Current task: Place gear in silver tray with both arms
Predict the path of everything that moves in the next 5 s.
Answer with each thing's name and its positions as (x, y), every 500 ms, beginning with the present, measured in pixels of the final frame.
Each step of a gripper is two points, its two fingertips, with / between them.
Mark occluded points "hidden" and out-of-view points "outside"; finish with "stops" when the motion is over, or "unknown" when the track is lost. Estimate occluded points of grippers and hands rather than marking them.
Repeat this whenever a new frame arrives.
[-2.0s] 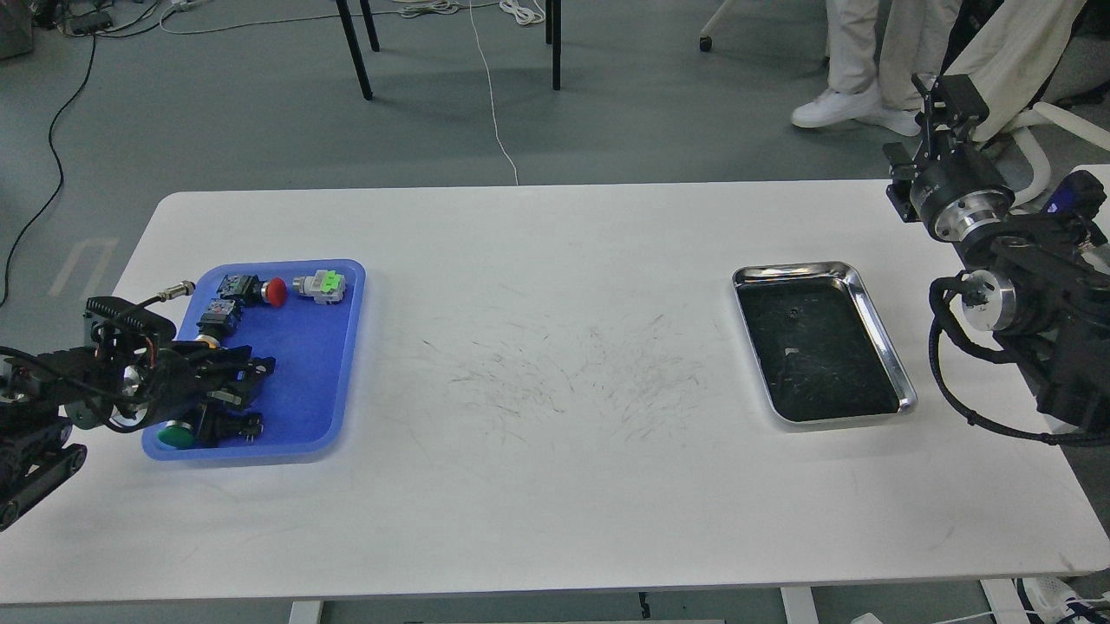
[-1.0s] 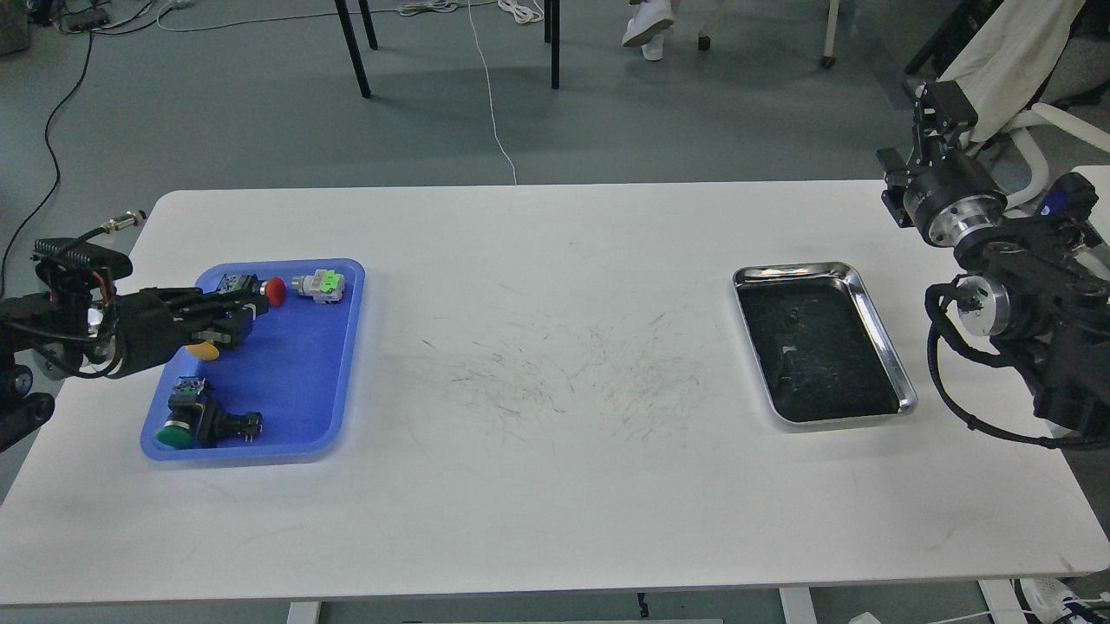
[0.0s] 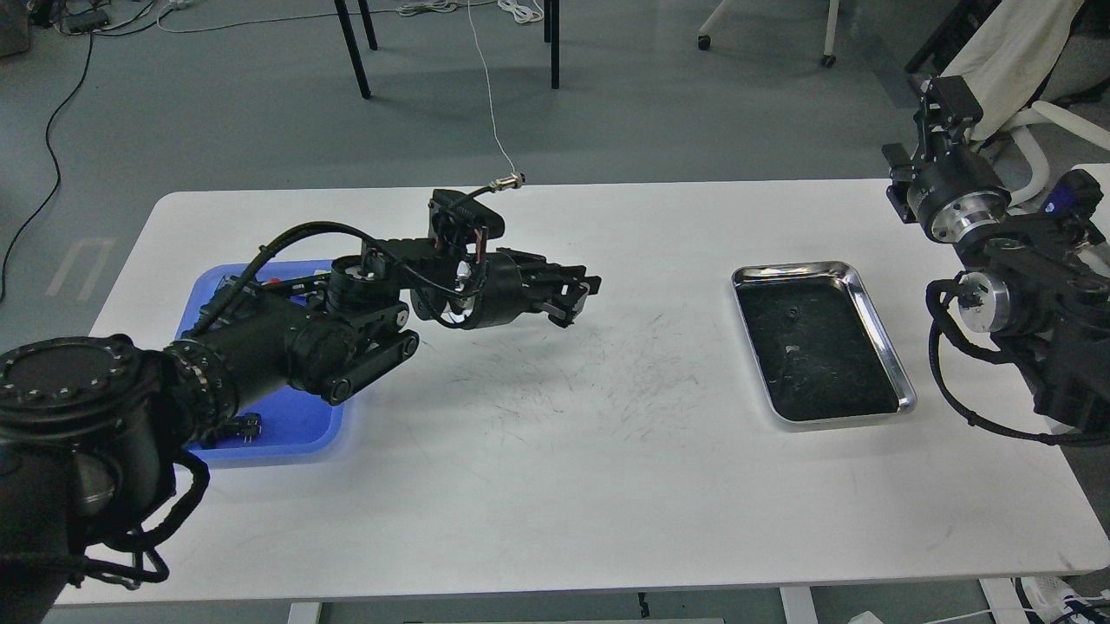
robot's left gripper: (596, 282)/(594, 280) (611, 330)/(609, 328) (627, 359)/(624, 357) (631, 380)/(624, 375) (645, 387)/(627, 376) (659, 327)/(634, 317) (510, 147)/(481, 159) (285, 8)/(287, 63) (184, 2)/(207, 75) (191, 24)/(217, 96) (178, 50)/(221, 121)
robot's right gripper: (920, 81)/(894, 145) (926, 84)/(900, 147) (928, 84)/(902, 148) (928, 85)/(903, 149) (927, 84)/(903, 148) (927, 72)/(902, 137) (899, 32)/(881, 98) (764, 25)/(779, 80) (593, 172)/(640, 179) (582, 319)/(622, 279) (603, 393)/(625, 338)

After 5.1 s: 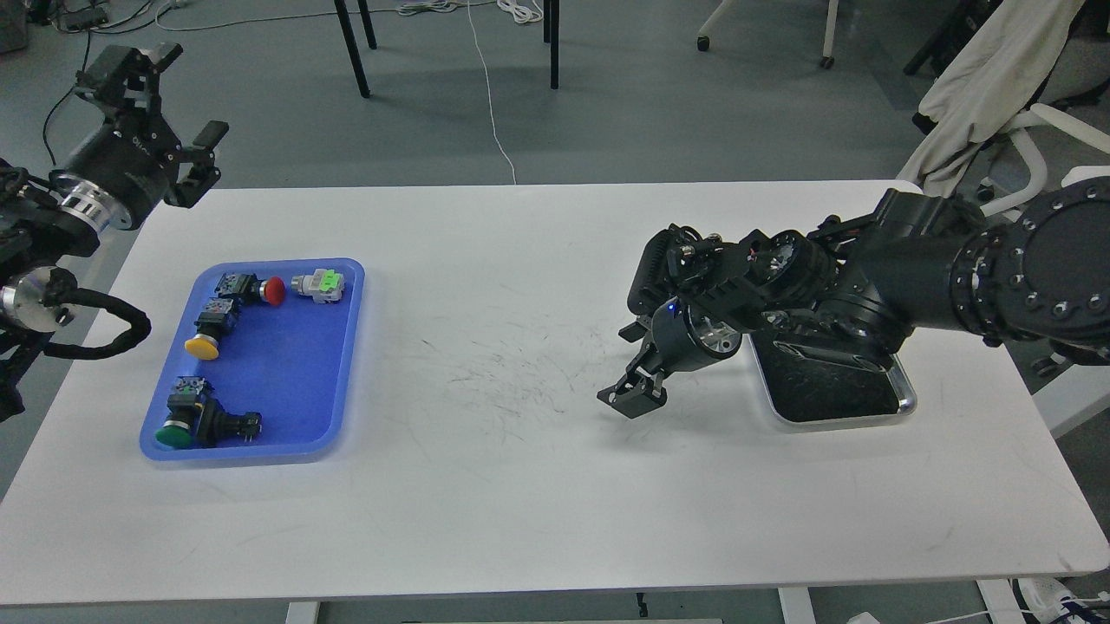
robot's left gripper: (173, 50)/(220, 121) (156, 79)/(208, 147) (148, 80)/(201, 149) (142, 81)/(194, 149) (139, 81)/(191, 150) (132, 83)/(184, 152) (132, 84)/(184, 152) (130, 85)/(182, 153) stops
robot's right gripper: (611, 400)/(630, 345) (629, 402)/(643, 350) (644, 416)/(657, 367) (623, 411)/(637, 367) (623, 403)/(636, 364) (624, 417)/(635, 377) (627, 419)/(637, 386) (628, 411)/(636, 387) (632, 406)/(635, 394) (632, 388)/(633, 387) (695, 290)/(695, 289)

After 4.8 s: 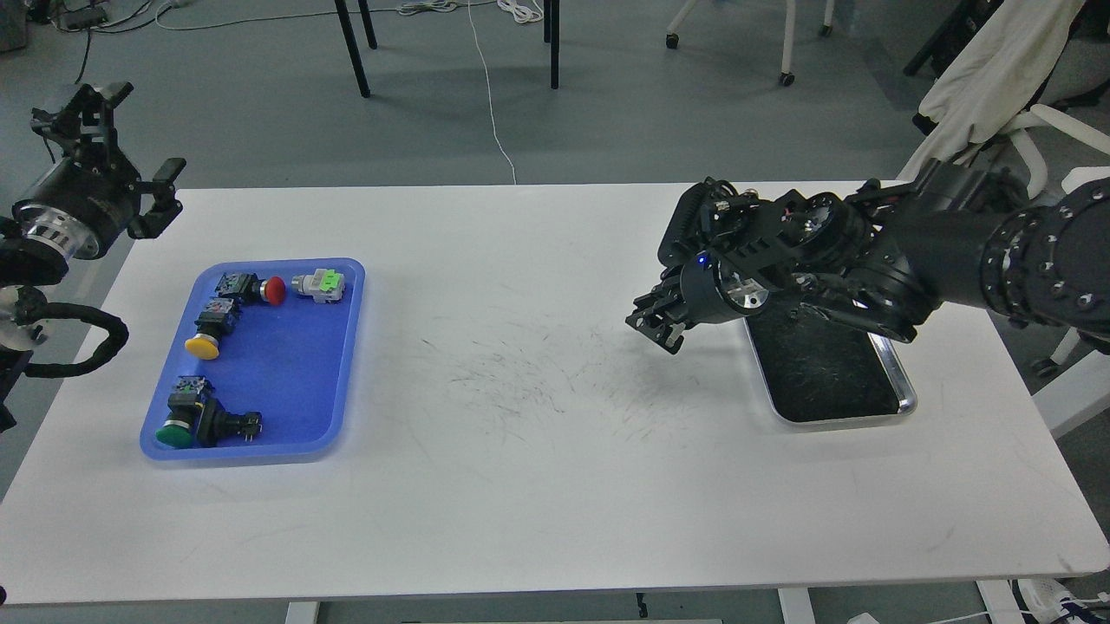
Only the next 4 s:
robot's left gripper: (126, 90)/(178, 158) (128, 91)/(179, 160) (133, 94)/(184, 161) (141, 105)/(189, 172) (145, 106)/(192, 173) (188, 109)/(234, 175) (214, 108)/(262, 174) (198, 79)/(255, 145) (200, 77)/(257, 144)
robot's right gripper: (646, 317)/(646, 316) (789, 323)/(790, 322) (820, 375)/(825, 370) (813, 372)/(832, 352) (767, 310)/(814, 283) (768, 98)/(807, 129) (842, 27)/(835, 95) (845, 27)/(821, 99) (829, 62)/(794, 133)

